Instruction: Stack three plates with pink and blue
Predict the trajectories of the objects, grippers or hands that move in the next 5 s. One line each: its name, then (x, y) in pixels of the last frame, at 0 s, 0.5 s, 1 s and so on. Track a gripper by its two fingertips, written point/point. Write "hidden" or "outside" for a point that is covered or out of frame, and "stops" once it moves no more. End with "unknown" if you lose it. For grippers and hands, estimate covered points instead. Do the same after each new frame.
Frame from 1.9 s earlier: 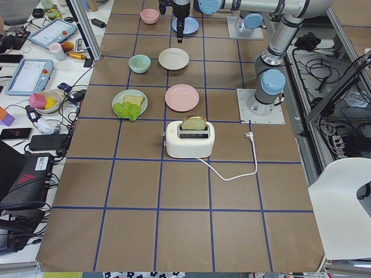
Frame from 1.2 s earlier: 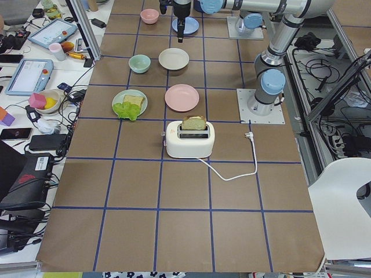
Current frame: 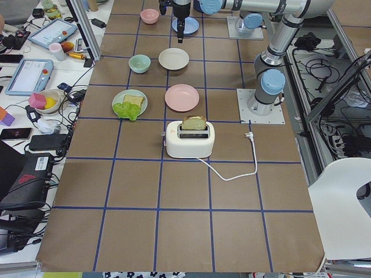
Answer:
pink plate: (182, 97) (182, 97) (182, 97) (182, 97) (182, 97) (181, 95) (180, 93) (179, 89) (174, 76) (172, 59) (172, 54)
robot's left gripper: (181, 43)/(181, 32) (183, 48)/(183, 37) (188, 71)/(189, 60) (187, 86)/(188, 76) (187, 90)/(188, 82) (187, 88)/(188, 87) (185, 87)/(186, 86) (181, 78)/(181, 77) (175, 61)/(175, 61) (175, 50)/(175, 50) (176, 44)/(176, 43)
robot's right gripper: outside outside outside outside outside outside (185, 6)/outside (186, 11)/(184, 6) (186, 14)/(185, 9) (185, 16)/(185, 11) (185, 18)/(185, 14)

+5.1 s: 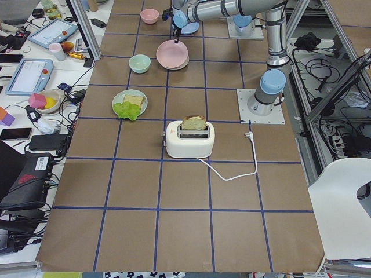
blue plate: (185, 25) (185, 25) (185, 25) (185, 25) (183, 24) (181, 23) (178, 21) (175, 22) (172, 30) (169, 38) (168, 45)
robot's left gripper: (176, 44)/(176, 44) (180, 44)/(180, 44) (179, 45)/(181, 43) (174, 45)/(177, 37) (170, 46)/(170, 36) (170, 39)/(169, 27) (176, 35)/(175, 24) (172, 42)/(171, 29) stops
robot's right gripper: (185, 18)/(185, 15) (187, 22)/(187, 19) (187, 22)/(187, 19) (185, 20)/(185, 19) (184, 19)/(184, 19) (182, 17)/(182, 16) (180, 13)/(180, 13) (177, 15)/(177, 15) (171, 20)/(171, 20) (167, 31)/(167, 31) (169, 42)/(169, 42)

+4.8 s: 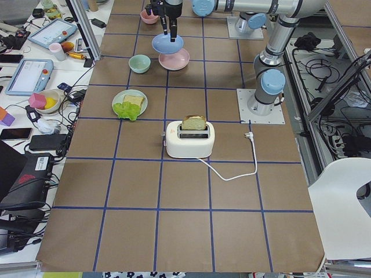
blue plate: (168, 43) (170, 48) (172, 53) (174, 57) stops
robot's right gripper: (168, 38)/(168, 38) (171, 46)/(171, 46) (173, 48)/(173, 48) (173, 48)/(173, 48) (171, 49)/(171, 45) (165, 40)/(164, 34) (161, 23)/(162, 16) (169, 3)/outside outside outside outside

